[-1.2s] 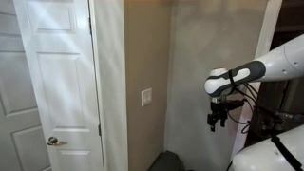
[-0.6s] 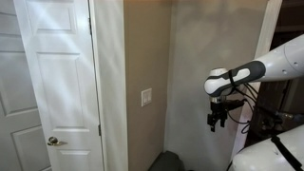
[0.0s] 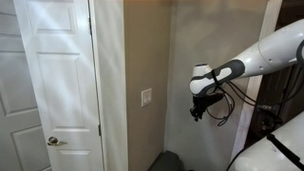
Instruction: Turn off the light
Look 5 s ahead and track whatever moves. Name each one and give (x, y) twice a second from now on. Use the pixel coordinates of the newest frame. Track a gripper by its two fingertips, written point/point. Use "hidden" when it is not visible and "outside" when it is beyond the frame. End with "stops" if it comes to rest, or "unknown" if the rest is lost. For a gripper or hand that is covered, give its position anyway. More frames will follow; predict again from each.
black robot gripper: (196, 121)/(200, 118) (184, 115)/(187, 113) (172, 109)/(174, 108) (161, 105)/(162, 104) (156, 104)/(157, 104) (152, 103)/(153, 103) (151, 102)/(152, 101) (154, 103)/(155, 102) (165, 107)/(166, 106) (171, 110)/(172, 110) (172, 111)/(173, 110)

